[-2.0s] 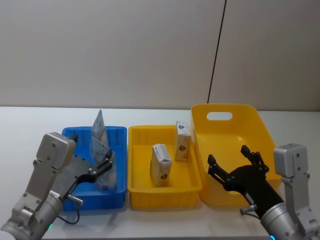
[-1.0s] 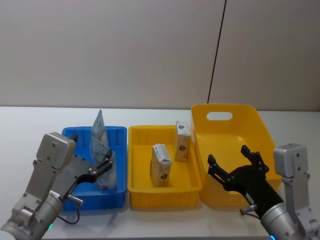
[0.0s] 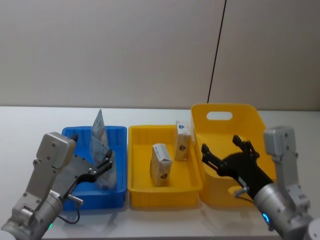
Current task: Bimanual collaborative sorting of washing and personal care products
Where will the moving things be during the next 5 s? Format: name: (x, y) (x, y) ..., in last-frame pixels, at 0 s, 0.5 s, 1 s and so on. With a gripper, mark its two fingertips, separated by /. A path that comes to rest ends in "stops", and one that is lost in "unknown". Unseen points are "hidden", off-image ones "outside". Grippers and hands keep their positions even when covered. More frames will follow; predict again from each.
robot's right gripper: (202, 146)/(233, 136) (177, 134)/(202, 125) (154, 125)/(178, 116) (151, 125)/(176, 112) (158, 135)/(183, 121) (157, 145)/(182, 132) (156, 153)/(181, 140) (153, 157)/(178, 145) (151, 161)/(176, 149) stops

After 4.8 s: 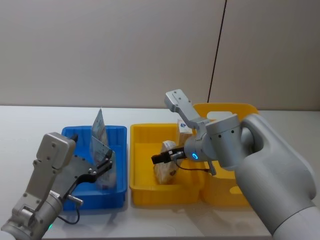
white tissue pack: (166, 163) (166, 163) (163, 163) (162, 163) (159, 159) (156, 146) (154, 133) (167, 98) (205, 85) (230, 96) (235, 107)
robot's right gripper: (154, 158)/(178, 147) (150, 161)/(175, 151) (152, 162)/(171, 154) (157, 160)/(166, 156) (157, 160)/(166, 156) (154, 156)/(163, 152) (149, 133)/(158, 129) (163, 92)/(172, 88) (204, 73)/(215, 69) (230, 93)/(240, 88) (231, 103)/(242, 99)

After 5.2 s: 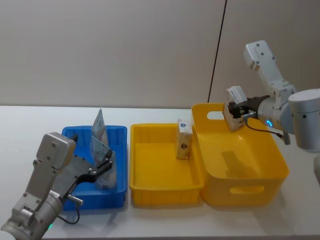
white tissue pack: (235, 109) (236, 109) (229, 141) (241, 165) (244, 169) stops
robot's left gripper: (77, 136)/(110, 152) (77, 136)/(110, 152) (77, 136)/(110, 152) (77, 136)/(110, 152) (81, 138)/(112, 155) (85, 145)/(116, 162) (86, 147)/(116, 165) (87, 152)/(117, 169) (90, 158)/(120, 174) (91, 155)/(120, 171) (92, 153)/(121, 167)
robot's right gripper: (232, 104)/(242, 100) (232, 105)/(243, 101) (231, 105)/(245, 101) (224, 108)/(251, 98) stops

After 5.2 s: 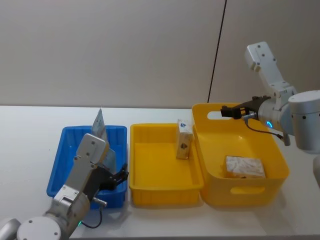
robot's left gripper: (95, 152)/(124, 167) (100, 152)/(129, 166) (97, 149)/(125, 165) (94, 145)/(123, 160) (95, 145)/(124, 158) (97, 146)/(123, 157) (104, 149)/(116, 154) (107, 151)/(113, 153) (107, 150)/(113, 153) (107, 151)/(113, 153) (110, 151)/(116, 153)

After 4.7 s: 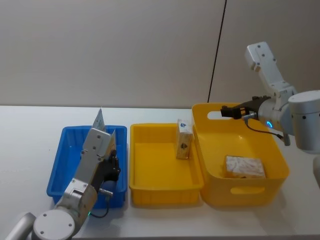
light blue and white refill pouch: (107, 163) (109, 164) (101, 161) (94, 152) (96, 131) (101, 110) (114, 101) (129, 96) (142, 91) (148, 89) (148, 89)
robot's left gripper: (108, 150)/(113, 153) (112, 153)/(117, 155) (102, 149)/(108, 151) (92, 137)/(98, 139) (86, 114)/(93, 115) (89, 92)/(96, 92) (104, 86)/(110, 86) (120, 81)/(126, 81) (134, 76)/(140, 76) (140, 74)/(146, 74) (139, 74)/(146, 74)
robot's right gripper: (224, 108)/(252, 98) (224, 108)/(252, 98) (224, 108)/(252, 98) (224, 108)/(252, 98) (224, 108)/(252, 98) (221, 110)/(249, 99) (207, 117)/(234, 105) (203, 116)/(228, 101) (194, 116)/(217, 95) (184, 126)/(201, 97) (175, 135)/(188, 102)

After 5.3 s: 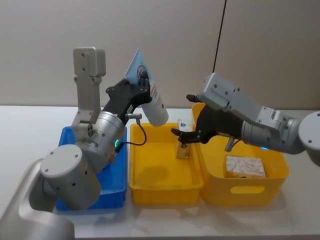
light blue and white refill pouch: (147, 89) (144, 91) (142, 91) (143, 92) (145, 92) (146, 92) (145, 93) (145, 93) (144, 93) (141, 94) (138, 94)
robot's left gripper: (138, 75)/(144, 75) (134, 76)/(140, 77) (132, 77)/(139, 77) (134, 77)/(140, 77) (138, 79)/(144, 79) (140, 80)/(146, 81) (140, 81)/(146, 81) (140, 81)/(146, 81) (140, 80)/(148, 81) (133, 79)/(157, 80) (128, 80)/(162, 81)
robot's right gripper: (172, 130)/(187, 98) (168, 125)/(185, 96) (158, 125)/(176, 99) (149, 127)/(168, 101) (141, 125)/(159, 100) (134, 123)/(151, 100) (135, 118)/(145, 104) (135, 117)/(143, 105) (135, 117)/(143, 105) (136, 116)/(142, 106) (138, 115)/(143, 107)

